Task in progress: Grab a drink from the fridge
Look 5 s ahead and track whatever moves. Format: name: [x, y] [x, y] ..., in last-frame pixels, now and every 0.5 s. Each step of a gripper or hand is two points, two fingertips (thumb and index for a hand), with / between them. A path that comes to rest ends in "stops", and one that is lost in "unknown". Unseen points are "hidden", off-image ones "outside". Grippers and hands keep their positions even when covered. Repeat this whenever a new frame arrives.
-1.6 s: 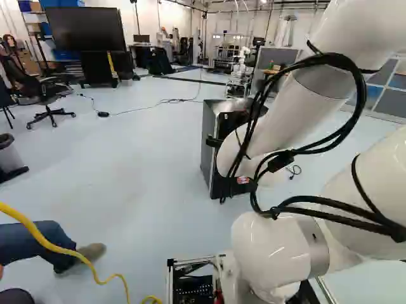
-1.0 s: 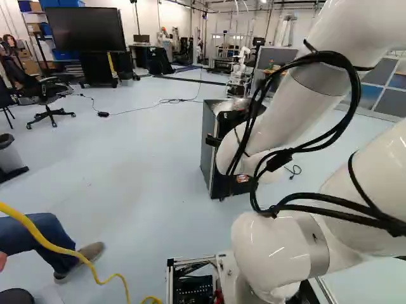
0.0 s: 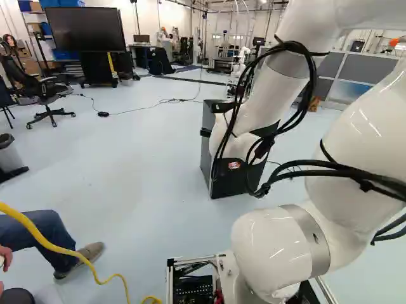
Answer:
white game controller: [0, 270] hidden hidden hidden hidden hidden hidden [0, 272] [2, 273] [5, 276] [5, 277]
human hand on the right: [0, 258]/[5, 271] [0, 259]/[4, 270] [0, 259]/[4, 269] [0, 259]/[2, 269] [0, 260]/[1, 270] [0, 260]/[1, 270] [0, 261]/[1, 272] [0, 260]/[3, 272] [1, 256]/[13, 270] [3, 263]/[19, 271] [1, 267]/[18, 272]
human hand on the left: [0, 280]/[1, 283] outside outside outside outside outside outside outside [0, 285]/[12, 282] [1, 280]/[17, 284] [1, 281]/[17, 284]
robot's right gripper: [204, 129]/[230, 128] [200, 125]/[225, 125] [197, 124]/[221, 125] [196, 126]/[220, 129] [199, 126]/[221, 131] [204, 127]/[226, 134] [211, 125]/[231, 134] [211, 122]/[231, 132] [212, 121]/[231, 130] stops

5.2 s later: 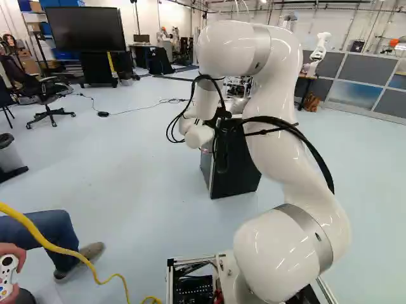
human hand on the right: [0, 266]/[18, 272] [0, 264]/[17, 272] [0, 262]/[17, 271] [0, 261]/[17, 270] [0, 261]/[17, 269] [0, 259]/[17, 269] stops
robot's right gripper: [213, 121]/[233, 128] [217, 121]/[237, 129] [221, 124]/[242, 132] [222, 126]/[243, 134] [218, 127]/[239, 134] [210, 127]/[232, 133] [203, 126]/[225, 132] [201, 123]/[221, 130] [202, 121]/[222, 129] [206, 121]/[225, 129] [211, 121]/[229, 129]

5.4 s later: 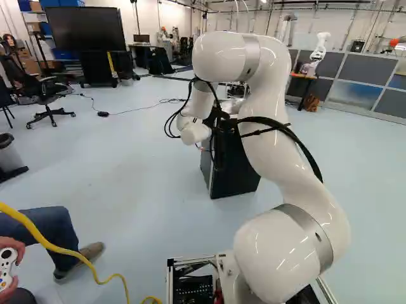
black mini fridge door: [239, 154] [239, 154] [239, 154] [239, 154] [239, 154] [239, 154] [240, 157] [244, 161] [247, 165] stops
white game controller: [4, 270] [4, 269] [4, 269] [4, 269] [4, 269] [4, 269] [5, 267] [8, 259] [12, 250] [14, 242] [13, 237]
human hand on the right: [0, 256]/[17, 265] [0, 255]/[16, 264] [0, 255]/[16, 265] [1, 256]/[16, 265] [0, 255]/[16, 264] [0, 255]/[16, 264] [1, 254]/[17, 262] [4, 248]/[20, 254] [7, 243]/[24, 246] [8, 237]/[27, 237] [4, 232]/[27, 230]
human hand on the left: [0, 278]/[15, 277] [0, 278]/[15, 276] [0, 278]/[15, 276] [0, 278]/[15, 276] [0, 278]/[15, 276] [0, 278]/[15, 276] [1, 276]/[16, 274] [5, 266]/[20, 266] [10, 256]/[25, 258] [12, 246]/[27, 250] [10, 240]/[25, 243]
robot's right gripper: [215, 121]/[233, 130] [217, 121]/[235, 130] [218, 123]/[237, 132] [217, 123]/[236, 132] [216, 122]/[235, 131] [219, 122]/[237, 131] [223, 125]/[242, 134] [228, 129]/[249, 138] [234, 133]/[256, 143] [235, 134]/[257, 143] [239, 135]/[260, 145]

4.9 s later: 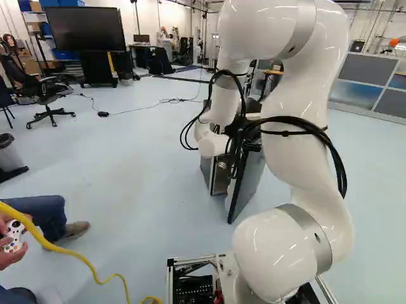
black mini fridge door: [249, 167] [249, 167] [253, 170] [261, 174] [265, 176] [267, 176] [270, 177] [277, 177] [282, 177] [288, 175] [293, 174]
white game controller: [13, 236] [10, 238] [9, 238] [10, 239] [10, 239] [11, 239] [10, 240] [9, 240] [8, 243] [6, 247] [4, 252]
human hand on the right: [5, 232]/[28, 229] [1, 229]/[22, 233] [0, 229]/[20, 235] [2, 234]/[21, 236] [4, 233]/[22, 236] [4, 234]/[21, 236] [2, 234]/[21, 236] [2, 235]/[20, 237] [1, 236]/[19, 239] [1, 237]/[17, 244] [0, 238]/[14, 249]
human hand on the left: [10, 240]/[25, 243] [8, 242]/[23, 245] [7, 243]/[22, 245] [8, 244]/[22, 246] [9, 242]/[23, 246] [9, 242]/[23, 247] [8, 243]/[23, 247] [6, 244]/[22, 248] [5, 247]/[20, 250] [3, 252]/[18, 255] [0, 257]/[16, 260]
robot's right gripper: [238, 134]/[259, 145] [245, 137]/[267, 149] [257, 145]/[280, 159] [272, 153]/[296, 170] [275, 152]/[299, 170] [278, 150]/[301, 169] [288, 149]/[309, 170] [300, 150]/[319, 171] [311, 149]/[328, 171] [321, 148]/[336, 170] [331, 147]/[344, 169]

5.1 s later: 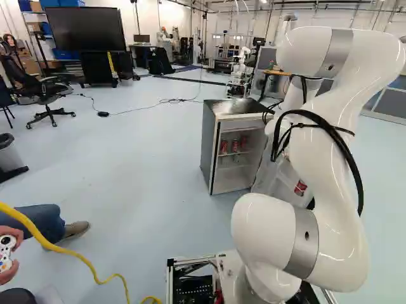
white game controller: [4, 253] [1, 259] [0, 263] [0, 269] [0, 274] [0, 279] [0, 283] stops
human hand on the right: [0, 239]/[14, 250] [0, 243]/[11, 255] [0, 247]/[9, 260] [0, 252]/[11, 266] [0, 258]/[11, 271] [0, 263]/[12, 275] [0, 267]/[12, 280] [1, 270]/[14, 281] [0, 272]/[12, 283] stops
human hand on the left: [0, 258]/[15, 261] [0, 266]/[12, 268] [0, 271]/[11, 272] [0, 278]/[11, 278] [0, 284]/[10, 286] [0, 291]/[9, 293] [0, 296]/[9, 300] [0, 297]/[10, 300] outside outside outside
robot's right gripper: [333, 147]/[345, 169] [337, 147]/[349, 170] [326, 140]/[344, 161] [308, 132]/[332, 149] [288, 127]/[316, 139] [272, 126]/[299, 133] [256, 129]/[281, 132] [241, 133]/[265, 133] [234, 138]/[257, 137] [233, 143]/[255, 141] [232, 145]/[254, 145]

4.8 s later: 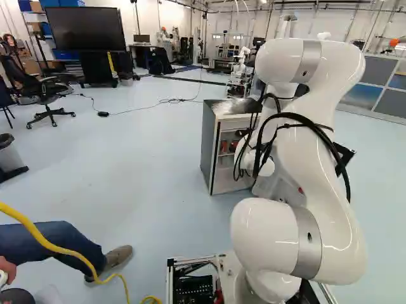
robot's right gripper: [233, 144]/[254, 143] [232, 147]/[253, 146] [231, 148]/[251, 148] [231, 149]/[250, 149] stops

